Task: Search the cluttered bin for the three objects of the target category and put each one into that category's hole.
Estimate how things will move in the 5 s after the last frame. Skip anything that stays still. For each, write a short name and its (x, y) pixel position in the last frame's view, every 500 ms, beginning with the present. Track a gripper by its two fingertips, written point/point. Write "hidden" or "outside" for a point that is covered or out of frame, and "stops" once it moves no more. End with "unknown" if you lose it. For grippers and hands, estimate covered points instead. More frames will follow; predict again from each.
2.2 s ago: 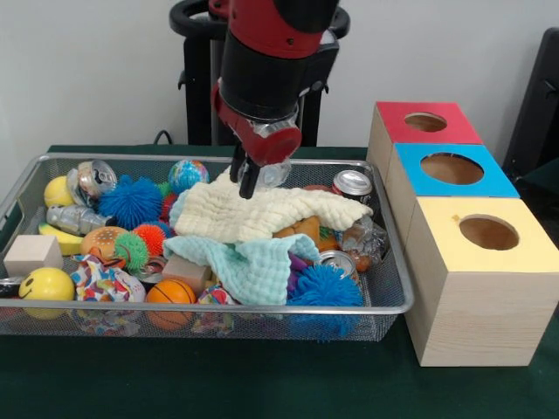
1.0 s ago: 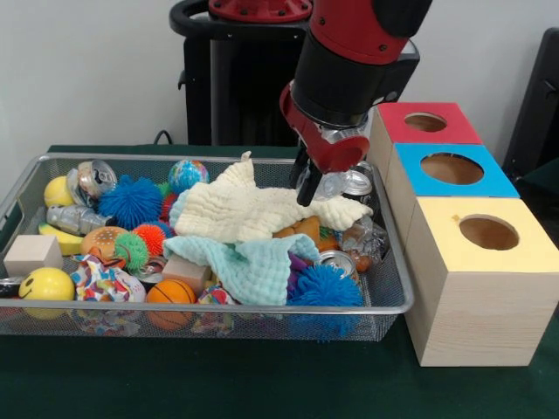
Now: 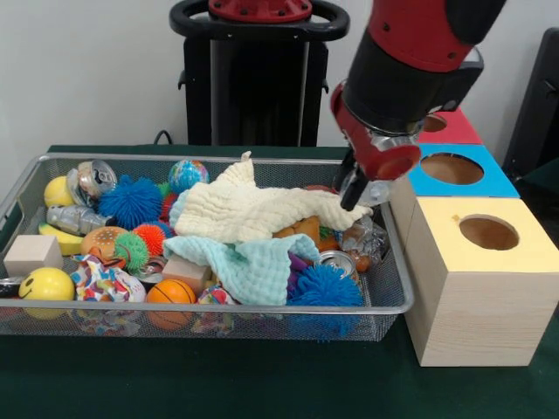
crushed clear plastic bottle: (368, 189) (427, 172) (470, 153) (474, 147) (463, 156) (456, 161) (456, 164) (459, 167) (470, 170) (476, 168) (477, 166)
gripper: (335, 195)/(332, 189) (402, 188)/(398, 182) (437, 162)/(433, 157) (449, 154)/(444, 150) (433, 165)/(429, 161) (424, 172)/(420, 169) (426, 174)/(422, 171) (430, 180)/(425, 177) (443, 184)/(439, 181) (450, 182)/(445, 180) (451, 180)/(445, 178)

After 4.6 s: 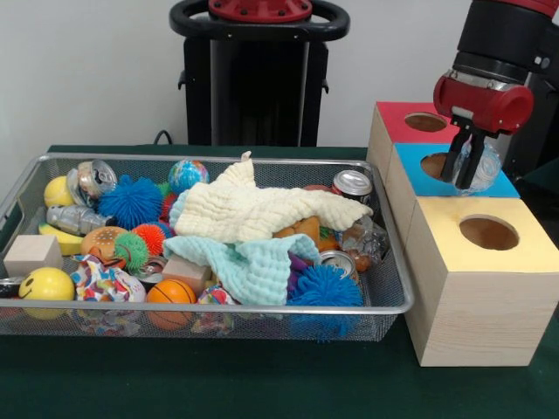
crushed clear plastic bottle: (477, 168) (477, 166) (475, 163) (481, 161) (468, 157) (455, 160) (453, 163) (453, 164) hidden hidden hidden
gripper: (449, 182)/(444, 179) (450, 180)/(445, 178) (447, 177)/(442, 175) (457, 176)/(451, 175) (451, 171)/(445, 170) (428, 177)/(422, 175) (428, 176)/(423, 175) (447, 179)/(422, 174) (447, 179)/(421, 174) (447, 168)/(423, 161) (440, 133)/(418, 122)

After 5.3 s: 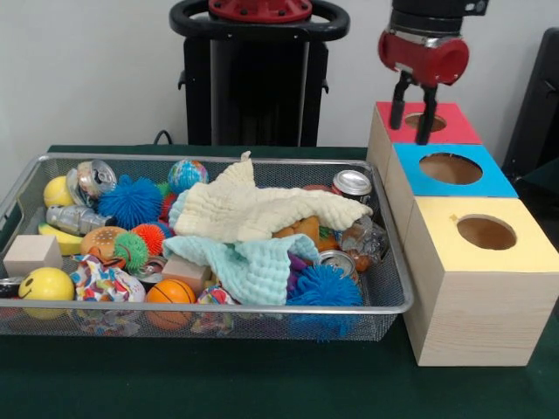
multicolored patterned cloth: (106, 293) (106, 293) (106, 293) (106, 293) (106, 293) (106, 293) (103, 300) (94, 315) (89, 320) stops
yellow smiley ball: (46, 293) (46, 293) (46, 293) (46, 293) (46, 293) (46, 293) (46, 293) (44, 293) (41, 295) (37, 297) (34, 300)
gripper: (417, 137)/(396, 125) (290, 176)/(277, 162) (184, 216)/(178, 199) (161, 233)/(155, 217) (83, 233)/(83, 218) (41, 230)/(42, 216) (85, 259)/(81, 245) (88, 314)/(79, 299) (86, 327)/(71, 311) (85, 329)/(70, 310) (83, 329)/(66, 311)

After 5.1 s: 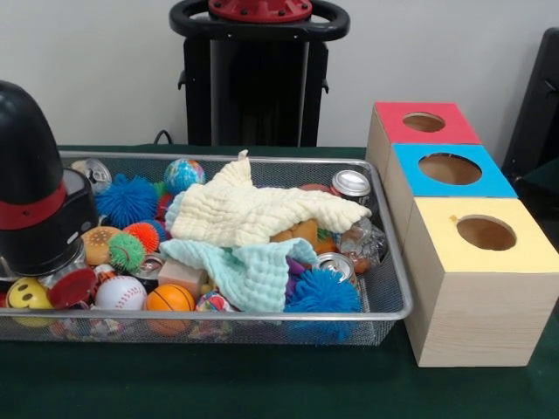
gripper: (83, 330)/(66, 311) (83, 331)/(66, 313) (83, 331)/(65, 313) (82, 327)/(80, 326) (81, 327)/(80, 326) (81, 326)/(79, 325) (79, 323)/(77, 322) (78, 323)/(77, 322) (78, 322)/(77, 321) (77, 321)/(75, 320) (70, 316)/(68, 315)

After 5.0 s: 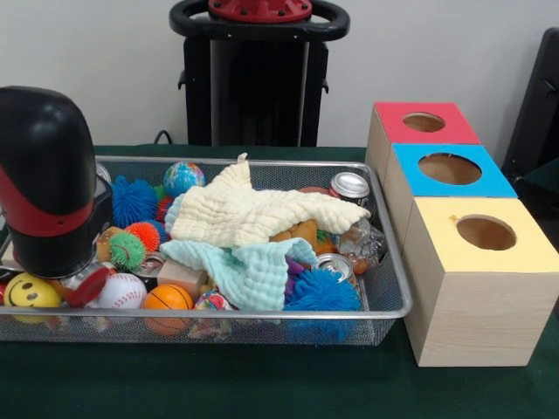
multicolored patterned cloth: (79, 320) (76, 320) (72, 319) (65, 318) (59, 322) (51, 328) stops
wire mesh bin: (194, 251) (194, 251) (193, 253) (190, 256) (187, 260) (184, 265) stops
yellow smiley ball: (32, 298) (30, 298) (24, 299) (15, 304) (12, 307) (6, 313) stops
white baseball: (121, 298) (120, 299) (116, 302) (110, 306) (105, 308) (98, 313) stops
gripper: (70, 317)/(68, 315) (62, 312)/(60, 310) (58, 312)/(56, 311) (50, 321)/(48, 320) (42, 327)/(40, 326) (29, 335)/(27, 334) stops

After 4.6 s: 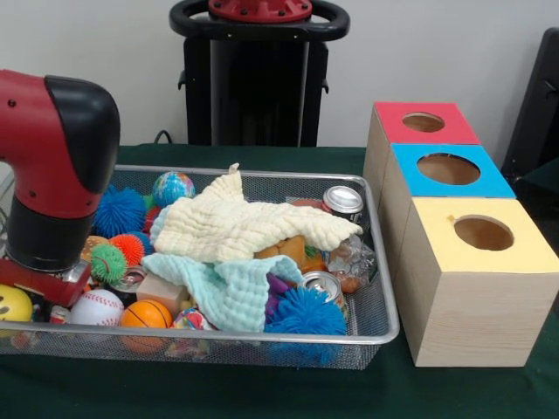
multicolored patterned cloth: (48, 329) (47, 329) (56, 330) (72, 330) (72, 330) (72, 330) (73, 333) (73, 333) (70, 332) (71, 330) (86, 318)
yellow smiley ball: (4, 311) (2, 313) (1, 318) (4, 319) (4, 319) (4, 319) (6, 321) (8, 320) (11, 317) (17, 311) (30, 306)
white baseball: (97, 314) (97, 314) (108, 312) (114, 305) (114, 305) (113, 307) (112, 310) (111, 311) (109, 311) (110, 310) (124, 299)
gripper: (25, 338)/(23, 337) (27, 338)/(25, 337) (49, 343)/(47, 344) (70, 341)/(68, 343) (69, 341)/(68, 343) (67, 341)/(66, 342) (70, 344)/(68, 346) (70, 346)/(68, 347) (61, 342)/(59, 343) (59, 338)/(56, 339) (76, 329)/(73, 329)

